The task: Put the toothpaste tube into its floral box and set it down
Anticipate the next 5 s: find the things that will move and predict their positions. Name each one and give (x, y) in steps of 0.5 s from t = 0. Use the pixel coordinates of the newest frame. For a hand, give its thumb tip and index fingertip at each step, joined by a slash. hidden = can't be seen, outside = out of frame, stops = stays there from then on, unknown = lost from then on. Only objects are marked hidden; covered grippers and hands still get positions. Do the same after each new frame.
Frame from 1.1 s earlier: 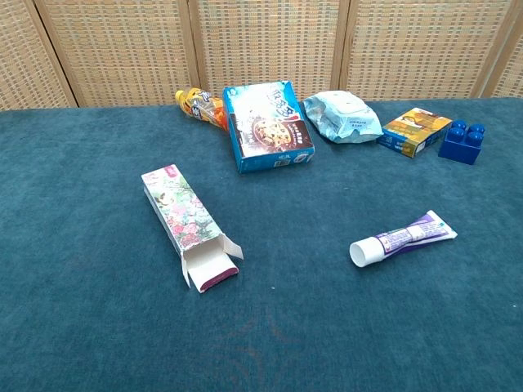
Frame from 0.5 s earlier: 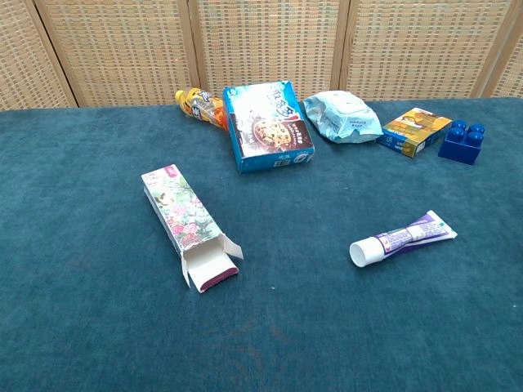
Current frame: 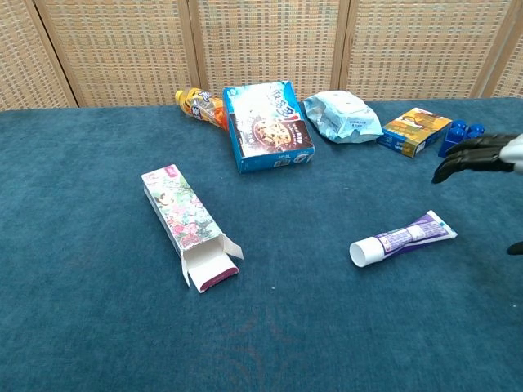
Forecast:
purple and white toothpaste tube: (402, 239) (402, 239) (405, 242) (421, 231) (453, 194) (485, 167) (500, 157) (509, 149) (513, 111) (516, 33) hidden
floral toothpaste box: (187, 222) (187, 222) (187, 222) (187, 222) (187, 222) (187, 222) (187, 222) (183, 223) (212, 136) (234, 110) (316, 120)
left robot hand: outside outside outside outside outside (96, 191)/(180, 140) (135, 218)/(221, 179) (159, 235)/(214, 208) (202, 165)/(213, 107) (230, 139)/(222, 78) (311, 149)/(304, 86)
right robot hand: (508, 252)/(434, 181) (458, 263)/(396, 212) (427, 256)/(391, 223) (431, 239)/(418, 221) (462, 203)/(453, 184) (500, 176)/(492, 156) (519, 167)/(511, 146) outside outside outside outside

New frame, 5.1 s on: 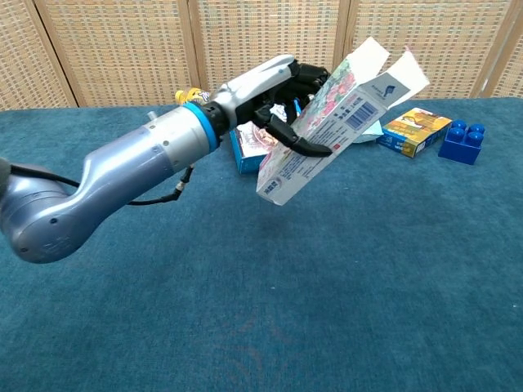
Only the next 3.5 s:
purple and white toothpaste tube: hidden (446, 8) (457, 19) hidden hidden hidden hidden hidden
floral toothpaste box: (336, 122) (363, 110) (388, 103) (399, 101) (381, 101) (293, 117) (221, 180) (225, 216)
left robot hand: (330, 152)/(324, 88) (358, 136)/(349, 75) (384, 128)/(373, 68) (397, 124)/(382, 65) (379, 123)/(365, 65) (285, 144)/(293, 81) (216, 203)/(240, 145) (219, 225)/(266, 163)

